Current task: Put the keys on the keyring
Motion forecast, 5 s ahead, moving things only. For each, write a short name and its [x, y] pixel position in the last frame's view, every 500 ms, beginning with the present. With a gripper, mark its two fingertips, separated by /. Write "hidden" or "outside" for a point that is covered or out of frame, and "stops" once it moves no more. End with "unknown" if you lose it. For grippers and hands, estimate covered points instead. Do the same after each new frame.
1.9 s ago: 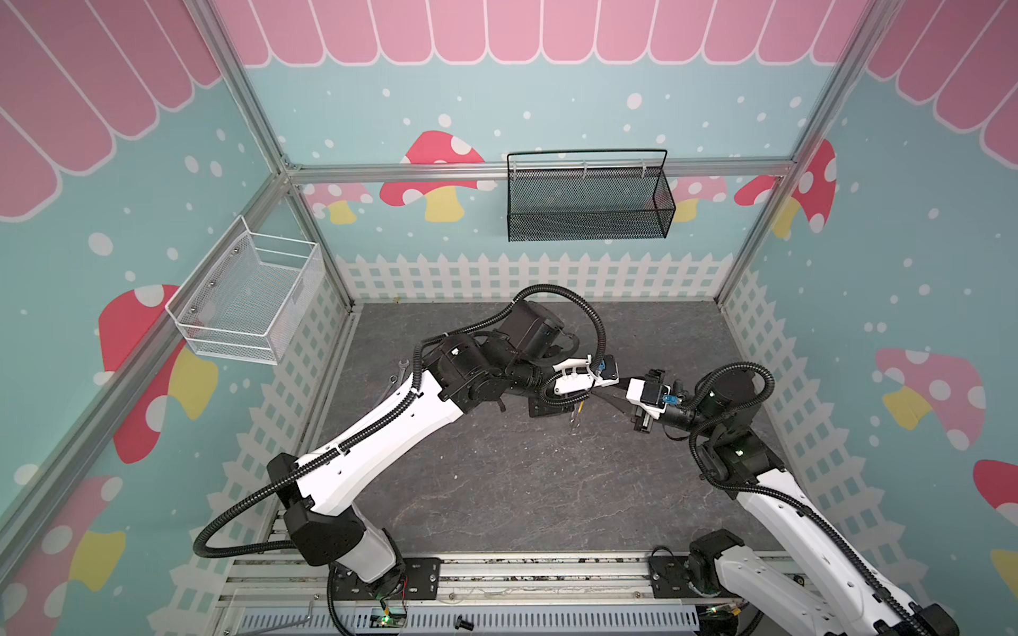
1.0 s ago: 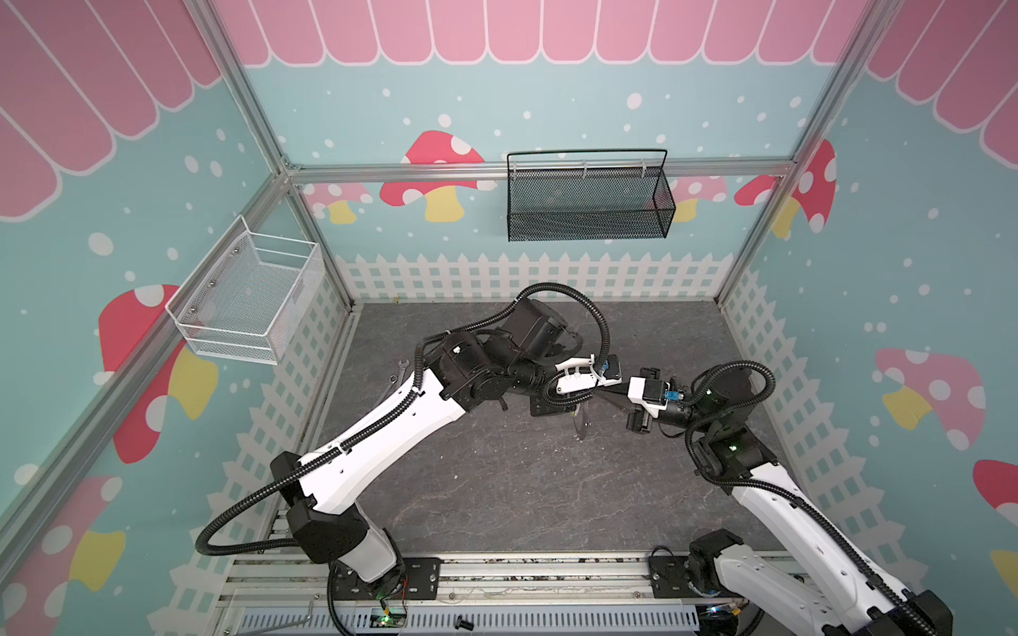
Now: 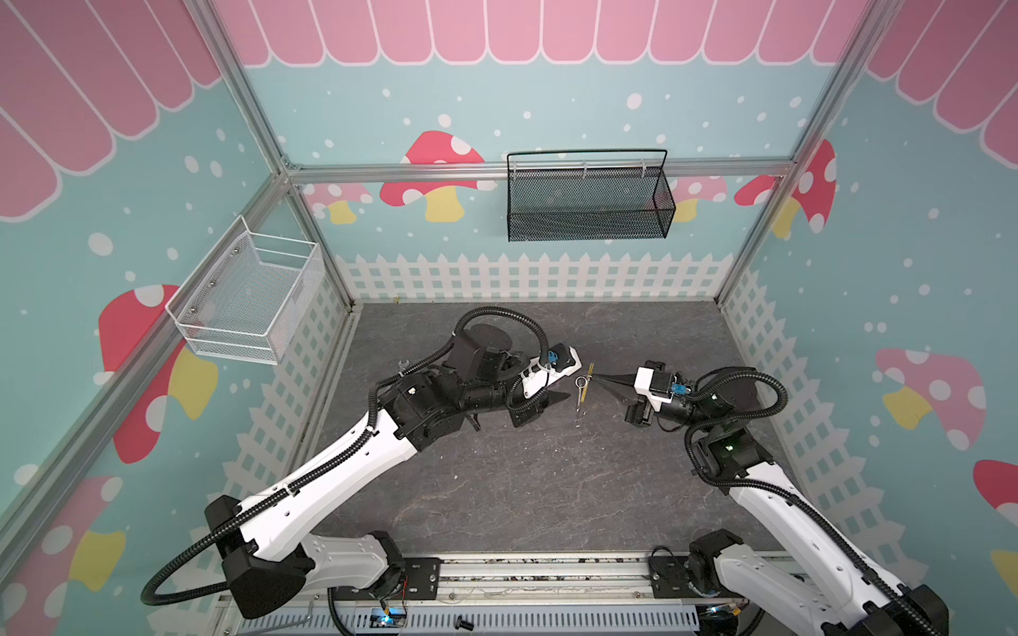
large metal keyring with yellow sleeve: [585, 388] [585, 387] [590, 390] [599, 392] [605, 395] [583, 403] stops
robot's left gripper: [560, 376]/[567, 394] [576, 378]/[583, 394] [584, 386]/[586, 388] [593, 391]/[593, 391] [599, 395]/[599, 395] [567, 386]/[573, 401] [581, 381]/[584, 393] [587, 387]/[589, 392] [590, 384]/[590, 385] stops

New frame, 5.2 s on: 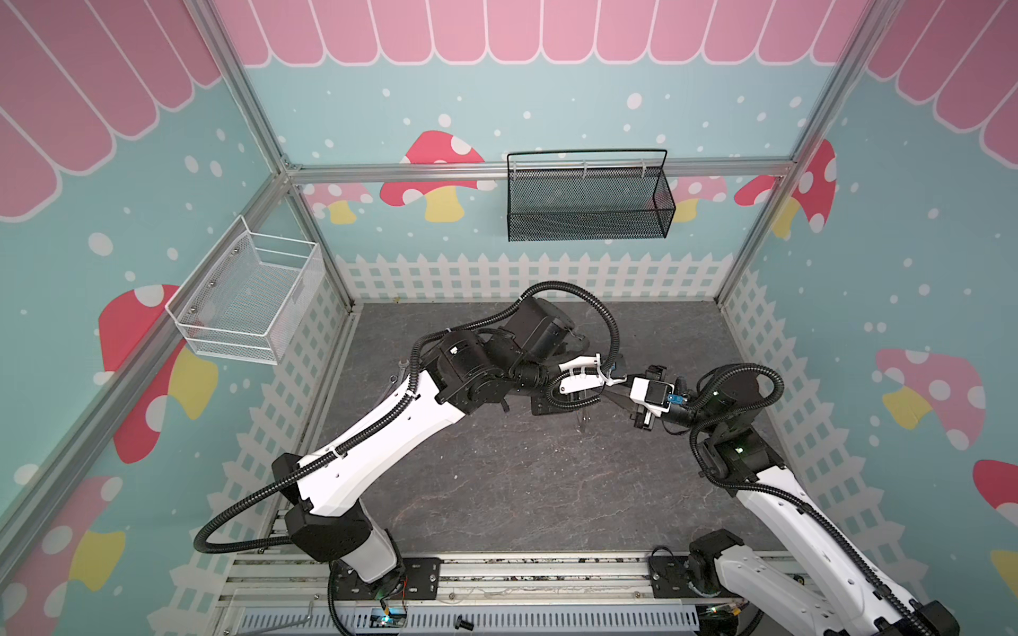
large metal keyring with yellow sleeve: [584, 405] [581, 402] [580, 400] [578, 407] [580, 409] [586, 402] [596, 395] [602, 391] [598, 392] [584, 396] [585, 396]
robot's left gripper: [584, 384]/[584, 385] [583, 384]/[583, 385] [582, 385]/[582, 386] [580, 377]/[582, 392] [566, 377]/[572, 393] [580, 384]/[582, 391] [585, 389]/[585, 389] [594, 387]/[594, 388] [594, 386]/[594, 387] [569, 384]/[576, 404] [571, 372]/[581, 393]

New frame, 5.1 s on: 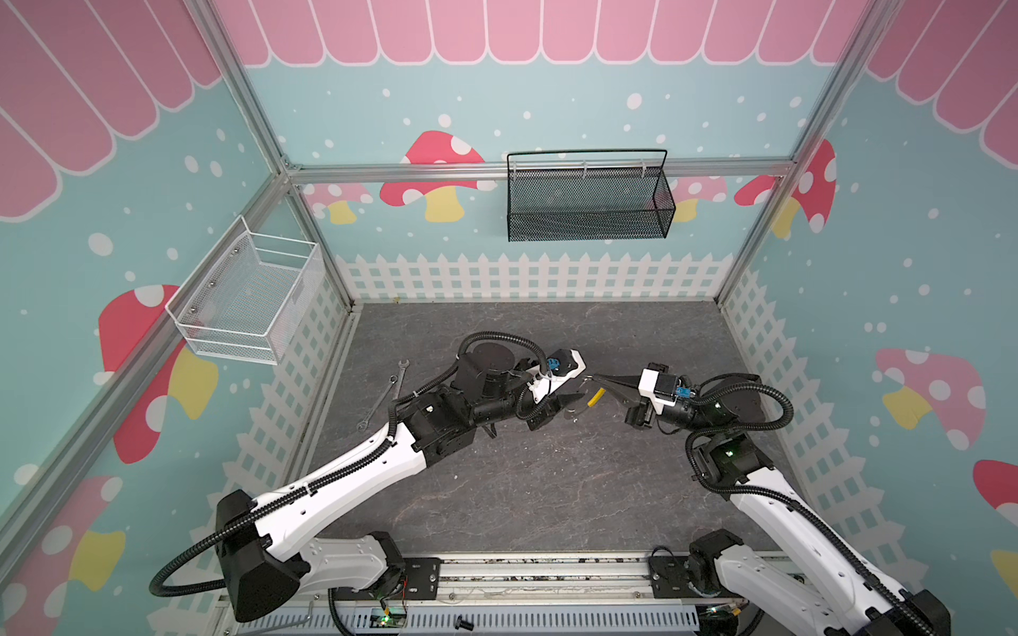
large metal keyring with yellow sleeve: [585, 396] [581, 394] [583, 395] [587, 397] [589, 398] [588, 395] [591, 399] [599, 413] [601, 422] [593, 420] [590, 421]
key with pale pink tag: [582, 383] [582, 387] [582, 390] [583, 388] [583, 386] [582, 383] [584, 387] [588, 398] [586, 405] [572, 406] [565, 411]
robot's left gripper: [572, 373]/[582, 393] [543, 359]/[556, 382] [568, 377]/[580, 401] [582, 384]/[592, 404] [584, 388]/[587, 393] [575, 383]/[575, 384] [574, 392]/[575, 393] [602, 415]/[602, 415] [583, 412]/[584, 412] [550, 413]/[558, 419] [499, 373]/[518, 380]
robot's right gripper: [594, 378]/[594, 378] [594, 378]/[594, 378] [594, 378]/[594, 378] [594, 377]/[594, 377] [594, 377]/[594, 377] [592, 377]/[593, 377] [588, 392]/[591, 385] [643, 382]/[672, 370] [636, 388]/[663, 375] [622, 388]/[647, 373] [606, 371]/[623, 359]

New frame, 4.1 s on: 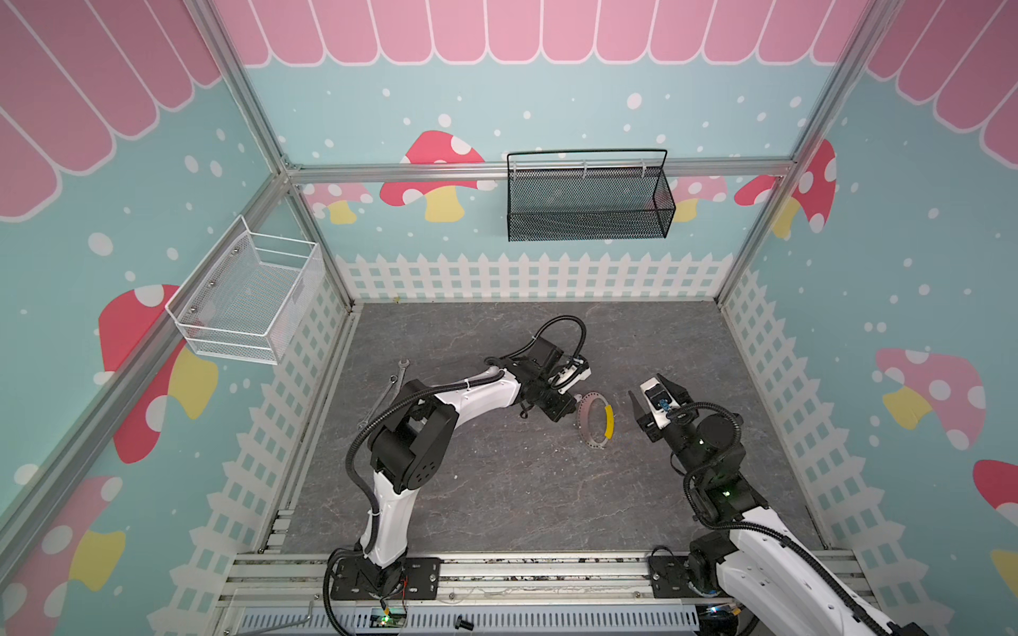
large metal keyring with yellow sleeve: [595, 420] [592, 420] [590, 421] [587, 421] [587, 421] [587, 421] [587, 421] [587, 421] [587, 421] [585, 421] [573, 422]
key with pale pink tag: [577, 402] [570, 408] [563, 413] [555, 418] stops
robot's left gripper: [574, 409]/[574, 409] [543, 412]/[556, 422] [472, 373]/[491, 374] [451, 397]/[465, 391] [458, 396]/[466, 394] [460, 397]/[464, 396] [439, 408]/[456, 403] [483, 400]/[499, 405] [476, 398]/[492, 403] [459, 395]/[476, 398] [451, 397]/[467, 398]
robot's right gripper: [630, 391]/[656, 377] [621, 384]/[643, 370] [595, 372]/[610, 360] [575, 380]/[586, 366] [573, 379]/[583, 365] [573, 378]/[583, 366] [574, 386]/[584, 374] [575, 418]/[578, 404] [571, 428]/[571, 418] [568, 426]/[568, 421] [564, 422]/[564, 422]

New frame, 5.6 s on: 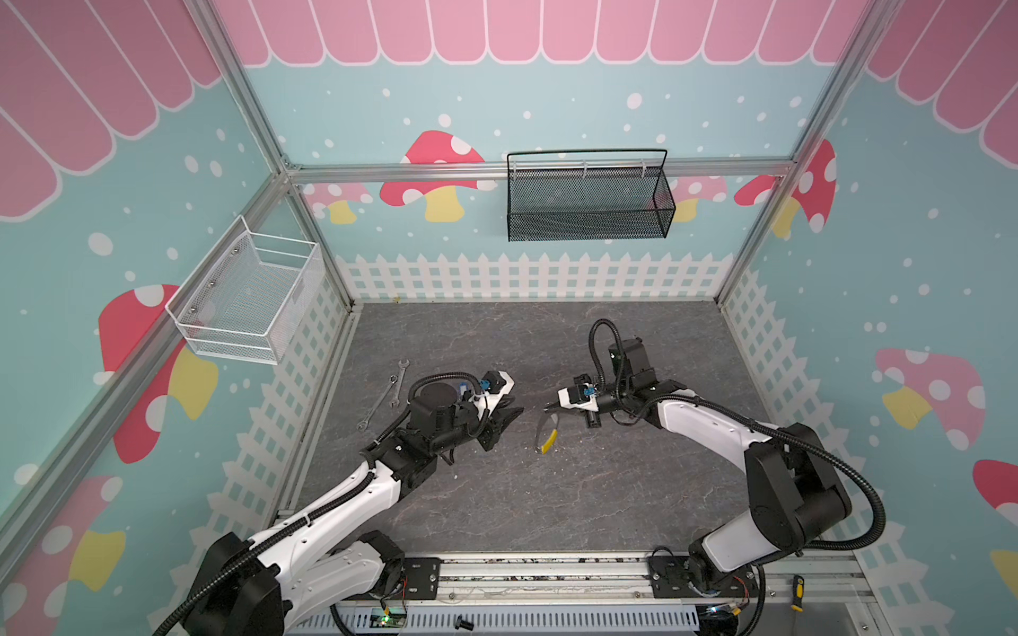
large metal keyring with yellow sleeve: [547, 431] [556, 423] [550, 424] [543, 425] [544, 421] [546, 412] stops
key with pale pink tag: [549, 413] [543, 411] [542, 411] [542, 411] [545, 407] [550, 399] stops
robot's left gripper: [515, 400]/[522, 409] [528, 397]/[532, 406] [538, 400]/[542, 409] [544, 401]/[546, 405] [550, 398]/[550, 399] [550, 388]/[550, 388] [548, 391]/[548, 391] [551, 389]/[551, 389] [550, 383]/[552, 393] [524, 382]/[529, 390] [539, 378]/[543, 386]
robot's right gripper: [547, 411]/[547, 410] [547, 401]/[547, 401] [547, 402]/[547, 402] [548, 403]/[548, 402] [550, 401]/[549, 391] [560, 391]/[560, 377] [558, 390]/[559, 378] [555, 391]/[555, 384] stops

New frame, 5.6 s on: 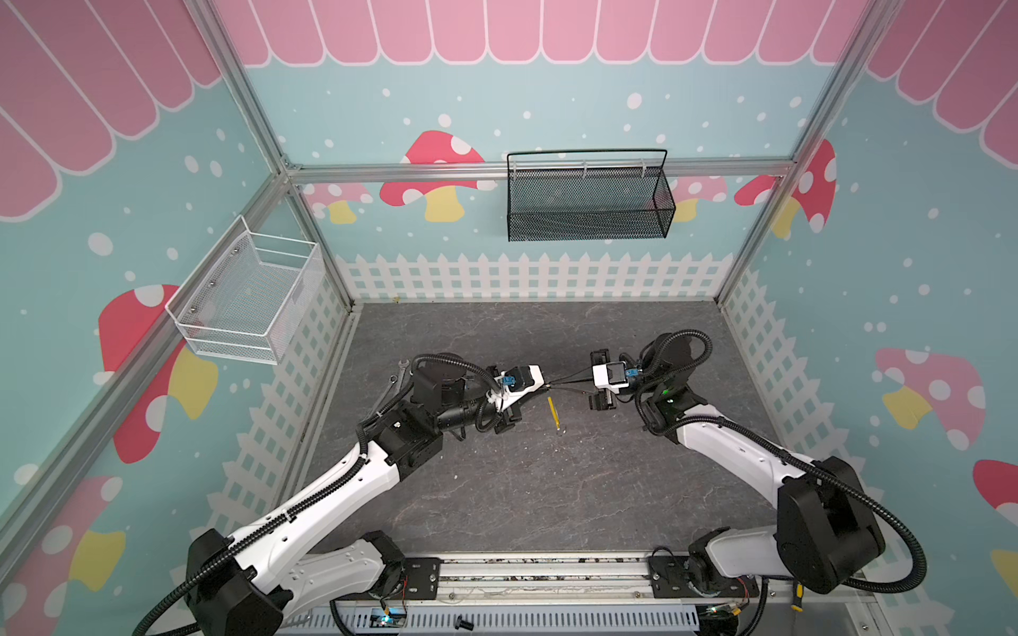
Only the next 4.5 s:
robot's left gripper: [546, 388]/[547, 390] [547, 387]/[547, 387] [549, 390]/[549, 391] [550, 391]/[550, 392] [549, 393]/[549, 394] [542, 390]/[545, 407] [536, 384]/[540, 394] [538, 378]/[543, 388] [531, 368]/[538, 378] [543, 374]/[546, 381]

